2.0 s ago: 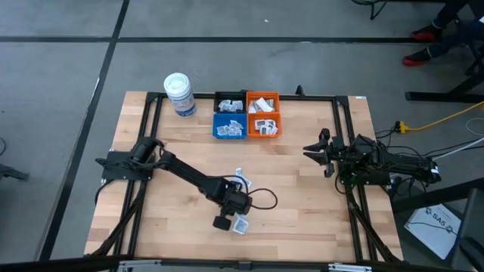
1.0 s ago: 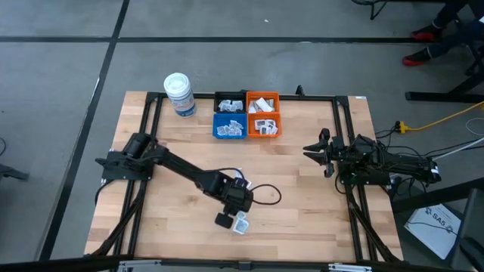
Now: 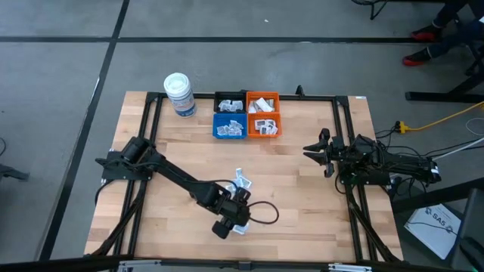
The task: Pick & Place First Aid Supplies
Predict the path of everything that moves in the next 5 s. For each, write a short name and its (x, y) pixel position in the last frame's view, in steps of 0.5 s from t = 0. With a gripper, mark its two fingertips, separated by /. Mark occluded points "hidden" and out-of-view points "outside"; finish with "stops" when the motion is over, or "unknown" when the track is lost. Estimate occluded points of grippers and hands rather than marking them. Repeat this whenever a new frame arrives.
white square packet: (240, 226) (240, 226) (241, 230) (242, 234) (242, 238) stops
robot's left gripper: (246, 212)/(239, 222) (241, 209)/(234, 217) (239, 210)/(233, 217) (233, 218)/(233, 218) (238, 227)/(238, 227) (248, 214)/(248, 214) (264, 175)/(264, 175) (259, 135)/(259, 135) (236, 122)/(236, 122) (230, 123)/(231, 124) (227, 123)/(227, 126)

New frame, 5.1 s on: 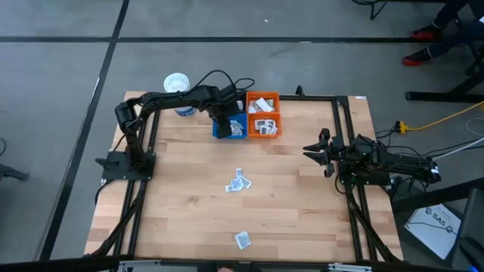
white square packet: (243, 240) (243, 240) (243, 240) (243, 240) (243, 240) (243, 240) (243, 240) hidden hidden hidden (255, 236)
robot's left gripper: (227, 122)/(227, 126) (229, 123)/(229, 131) (236, 139)/(235, 146) (238, 173)/(235, 179) (229, 201)/(224, 207) (231, 218)/(226, 224) (241, 240)/(235, 246) (251, 240)/(245, 247) (250, 239)/(241, 249) (247, 238)/(243, 242) (253, 242)/(253, 243)

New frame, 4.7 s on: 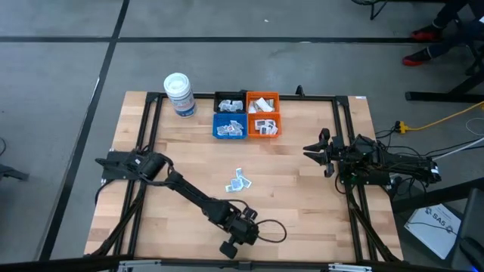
white square packet: hidden (255, 236) (261, 227) (272, 207) hidden hidden (267, 123) stops
robot's left gripper: (247, 238)/(246, 239) (256, 240)/(256, 241) (262, 230)/(261, 230) (274, 210)/(274, 211) (276, 157)/(276, 157) (267, 127)/(267, 127) (264, 118)/(265, 121) (264, 112)/(264, 120) (261, 105)/(262, 111) (261, 104)/(262, 108) (257, 105)/(258, 108)

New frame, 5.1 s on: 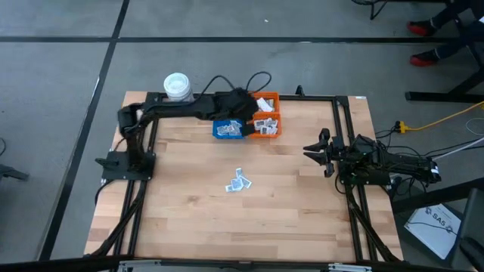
white and blue square packet: (237, 184) (237, 184) hidden hidden hidden hidden hidden hidden (249, 204) (252, 192) (256, 176)
small white rectangular packet: (244, 181) (244, 181) (244, 181) (244, 181) hidden hidden (247, 189) (246, 190) (245, 191) hidden (245, 192)
robot's left gripper: (255, 110)/(255, 112) (248, 138)/(248, 140) (235, 166)/(234, 171) (234, 181)/(232, 188) (240, 185)/(237, 192) (240, 183)/(238, 190) (242, 189)/(242, 189) (243, 196)/(243, 196) (251, 205)/(251, 205) (255, 201)/(255, 201) (261, 159)/(261, 159)

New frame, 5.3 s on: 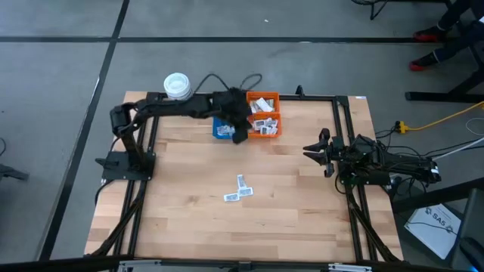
robot's left gripper: (253, 129)/(253, 129) (234, 102)/(234, 102) (231, 97)/(232, 100) (234, 93)/(238, 100) (248, 109)/(250, 116) (256, 150)/(256, 159) (239, 187)/(238, 196) (229, 197)/(228, 206) (230, 196)/(230, 204) (230, 204)/(230, 204) (235, 206)/(235, 206)

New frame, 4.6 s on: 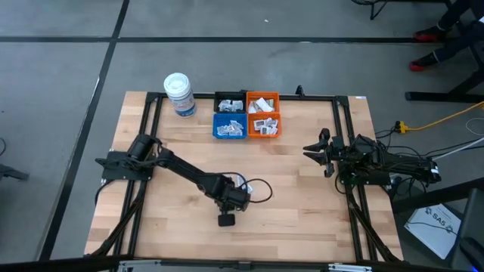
small white rectangular packet: hidden (238, 199) (243, 173) (247, 147) hidden hidden hidden hidden hidden (230, 128) (230, 128)
robot's left gripper: (231, 207)/(231, 207) (237, 203)/(237, 203) (245, 180)/(245, 180) (250, 153)/(250, 153) (244, 129)/(244, 129) (229, 123)/(229, 123) (228, 121)/(229, 126) (238, 135)/(239, 142) (244, 164)/(240, 171) (245, 176)/(241, 182) (243, 177)/(239, 182)

